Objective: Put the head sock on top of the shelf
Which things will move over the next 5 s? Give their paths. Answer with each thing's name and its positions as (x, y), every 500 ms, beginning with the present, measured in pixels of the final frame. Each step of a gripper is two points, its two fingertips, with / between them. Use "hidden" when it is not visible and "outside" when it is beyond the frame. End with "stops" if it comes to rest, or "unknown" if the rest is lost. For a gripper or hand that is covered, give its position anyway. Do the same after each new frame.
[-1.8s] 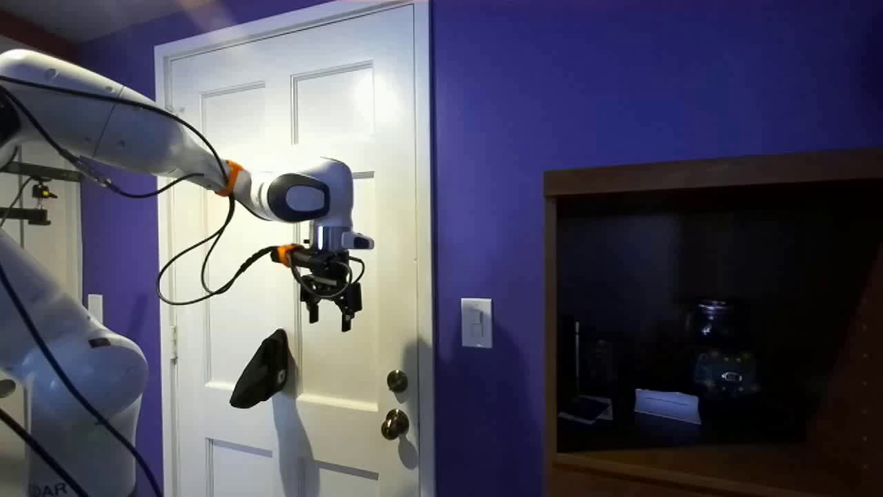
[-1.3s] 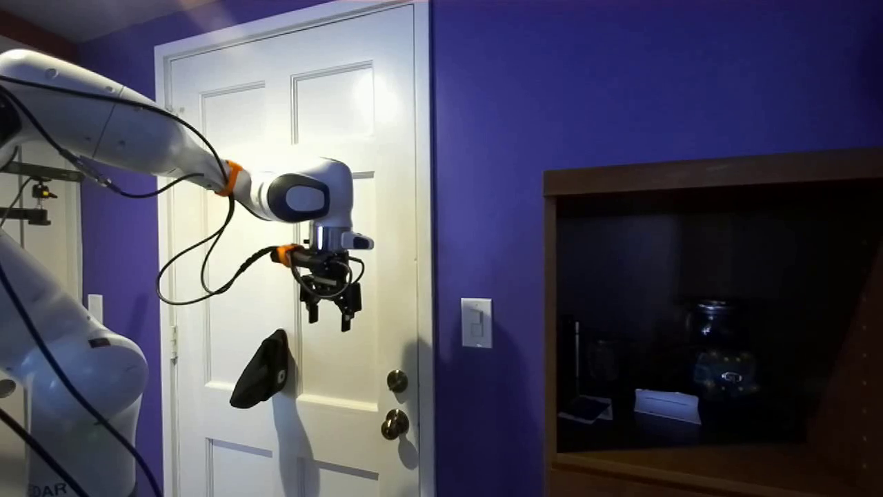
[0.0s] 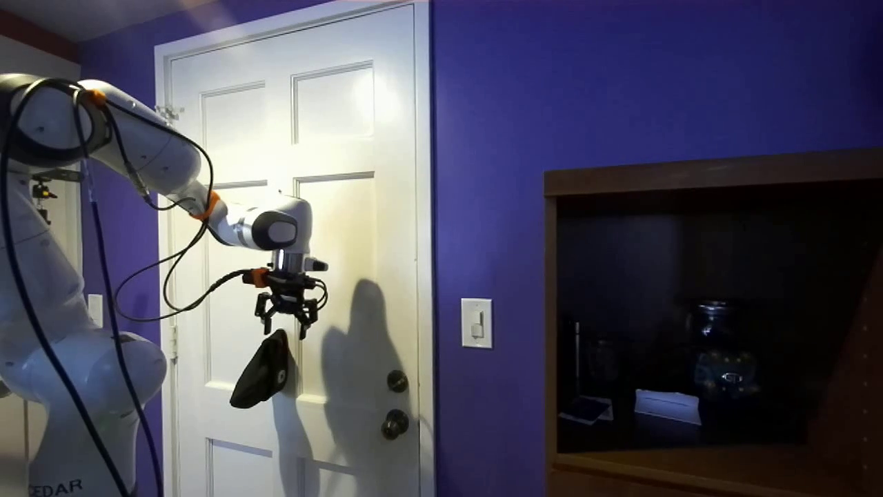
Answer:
black beanie: (263, 371) (263, 371) (263, 371) (263, 371) (263, 371) (262, 372) (265, 370) (264, 352) (266, 336) (270, 322) (277, 318)
gripper: (302, 338)/(270, 334) (294, 334)/(264, 327) (282, 341)/(254, 331) (281, 349)/(254, 339) (270, 351)/(256, 345) (262, 353)/(260, 353) (265, 348)/(263, 347) (268, 327)/(266, 326) (267, 308)/(266, 308) (270, 291)/(269, 291) (270, 290)/(268, 289)

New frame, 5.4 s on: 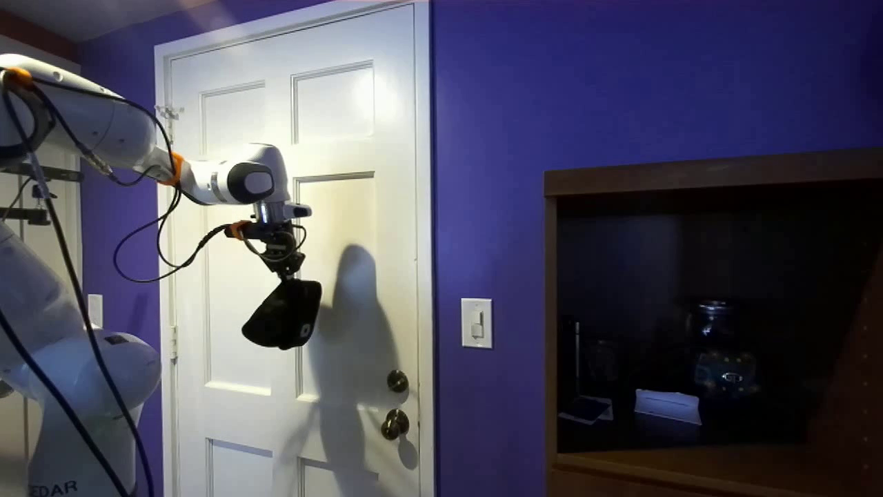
black beanie: (284, 316) (333, 294) (337, 294) (361, 274) (414, 229) (459, 205) (478, 191) (497, 177) (539, 134) (574, 115) (601, 132)
gripper: (289, 287)/(288, 287) (335, 264)/(334, 264) (335, 266)/(334, 266) (354, 254)/(353, 254) (410, 194)/(409, 195) (452, 167)/(451, 167) (454, 166)/(454, 166) (486, 139)/(485, 139) (524, 93)/(523, 92) (554, 70)/(553, 70) (590, 100)/(589, 100)

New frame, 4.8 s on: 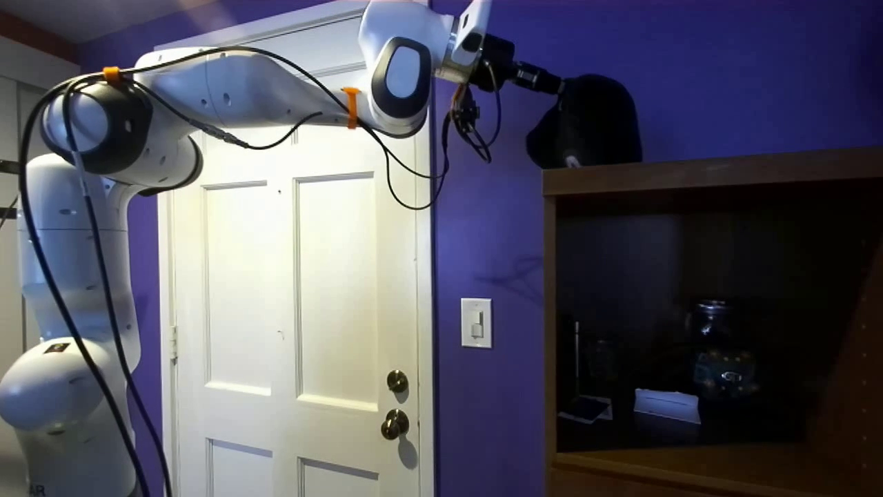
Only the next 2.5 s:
black beanie: (588, 130) (620, 136) (621, 142) stops
gripper: (575, 91)/(574, 91) (601, 106)/(596, 103) (579, 123)/(573, 117) (539, 135)/(543, 132) (518, 128)/(520, 129) (497, 110)/(494, 119)

